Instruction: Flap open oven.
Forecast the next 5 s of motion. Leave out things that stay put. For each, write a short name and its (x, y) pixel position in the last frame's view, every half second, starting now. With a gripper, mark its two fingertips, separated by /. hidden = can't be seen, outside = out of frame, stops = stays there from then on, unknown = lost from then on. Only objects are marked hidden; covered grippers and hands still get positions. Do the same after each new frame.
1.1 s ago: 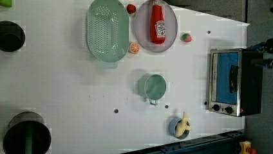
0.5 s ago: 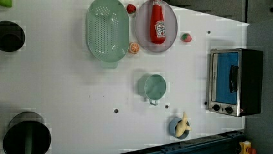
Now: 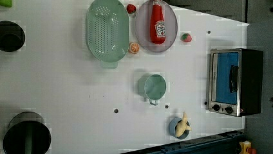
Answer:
blue oven door with black handle: (227, 78) (227, 78) (227, 78) (227, 78) (227, 78) (227, 78) (227, 78) (225, 78) (217, 78) (207, 77) (205, 77)
black robot gripper: outside (264, 104)/(265, 106) outside (259, 85)/(260, 87) (243, 80)/(244, 82) (236, 78)/(238, 80) (234, 78)/(235, 80) (227, 78)/(229, 80) (211, 79)/(214, 80) (192, 79)/(197, 79) (189, 75)/(193, 76)

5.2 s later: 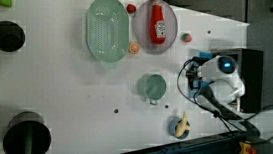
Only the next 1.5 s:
black robot gripper: (187, 74)/(191, 75) (220, 61)/(221, 67) (266, 74)/(268, 78) (266, 74)/(268, 79)

